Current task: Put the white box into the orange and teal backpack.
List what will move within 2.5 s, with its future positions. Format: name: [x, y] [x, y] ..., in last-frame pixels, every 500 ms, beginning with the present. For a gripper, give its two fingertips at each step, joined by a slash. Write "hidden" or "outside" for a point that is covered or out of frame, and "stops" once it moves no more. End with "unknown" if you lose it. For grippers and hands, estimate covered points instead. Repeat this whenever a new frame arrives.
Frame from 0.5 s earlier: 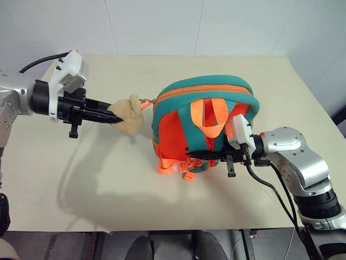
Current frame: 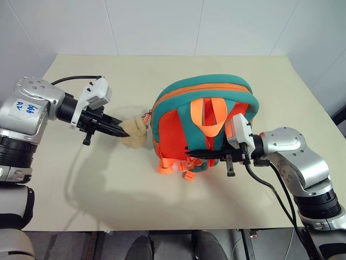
orange and teal backpack: [202, 122] [203, 123] [205, 124] [206, 125] stops
beige plush zipper charm: [134, 133] [138, 139] [143, 145] [145, 149] stops
left gripper: [130, 135]/[129, 125] [135, 143]/[134, 129] [141, 151]/[139, 133] [139, 159]/[140, 137] [122, 145]/[119, 123] [96, 142]/[91, 119]
right gripper: [185, 154]/[185, 148] [186, 156]/[186, 145] [187, 159]/[186, 142] [190, 165]/[190, 137] [218, 168]/[221, 140] [276, 145]/[284, 123]

